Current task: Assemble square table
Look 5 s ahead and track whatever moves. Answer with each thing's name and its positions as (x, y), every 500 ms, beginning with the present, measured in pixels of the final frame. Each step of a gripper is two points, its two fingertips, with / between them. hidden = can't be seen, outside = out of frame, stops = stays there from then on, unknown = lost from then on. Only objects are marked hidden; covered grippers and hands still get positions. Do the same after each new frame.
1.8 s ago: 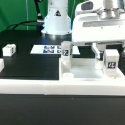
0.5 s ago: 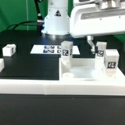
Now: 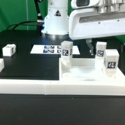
gripper: (97, 54)/(122, 52) (93, 56)/(118, 57) (104, 62)/outside (104, 63)/outside (107, 63)/(119, 64) (106, 63)/(117, 65) (111, 64)/(117, 68) (110, 63)/(120, 70) (105, 62)/(124, 69) (101, 60)/outside (99, 56)/(124, 57)

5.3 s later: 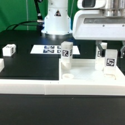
gripper: (104, 56)/(119, 57) (106, 56)/(117, 57) (108, 57)/(118, 59) (108, 57)/(118, 59) (108, 57)/(115, 60) (109, 57)/(111, 61) (105, 57)/(123, 61) (100, 58)/outside (105, 60)/(122, 61) (108, 59)/(118, 62) (113, 60)/(116, 63)

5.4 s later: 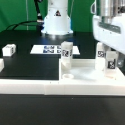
gripper: (108, 60)/(118, 65) (101, 61)/(123, 65) (100, 62)/(122, 64) (106, 62)/(116, 64) (108, 62)/(111, 65) (108, 62)/(108, 66) (104, 62)/(120, 66) (101, 62)/outside (107, 63)/(117, 64) (107, 62)/(113, 65) (109, 62)/(112, 66)

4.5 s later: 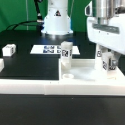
white table leg: (110, 66) (110, 66) (111, 66) (111, 66) (111, 66) (112, 66) (112, 67) (111, 67) (110, 67) (109, 67) (110, 67)
gripper: (107, 62)/(113, 65) (109, 62)/(112, 66) (103, 62)/(122, 66) (99, 63)/(124, 63) (105, 63)/(118, 64) (107, 61)/(113, 65) (109, 61)/(109, 66) (109, 61)/(107, 66) (110, 62)/(108, 66) (109, 59)/(113, 69) (102, 61)/(121, 68)

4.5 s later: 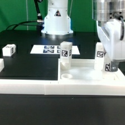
white table leg: (109, 67) (110, 67) (111, 67) (112, 66) (111, 66) (110, 67) (107, 66) (104, 66) (102, 65) stops
white square tabletop: (85, 72) (86, 72) (86, 71) (87, 71) (86, 71) (86, 72) (84, 71) (82, 70) (81, 70) stops
gripper: (109, 59)/(113, 69) (102, 61)/(121, 68) (99, 63)/(123, 68) (106, 65)/outside (107, 66)/(117, 68) (106, 66)/(114, 69) (106, 65)/(108, 68) (106, 65)/(104, 68) (104, 65)/(99, 68) (104, 65)/(98, 69) (105, 64)/(97, 70)

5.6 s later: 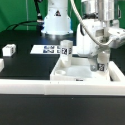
gripper: (105, 64)/(97, 70) (86, 48)/(81, 50) (73, 47)/(78, 47) (22, 39)/(36, 38) (18, 39)/(38, 40) outside/(10, 47) outside/(9, 47) outside/(15, 52) (2, 48)/(18, 48) outside/(15, 47) outside/(14, 45)

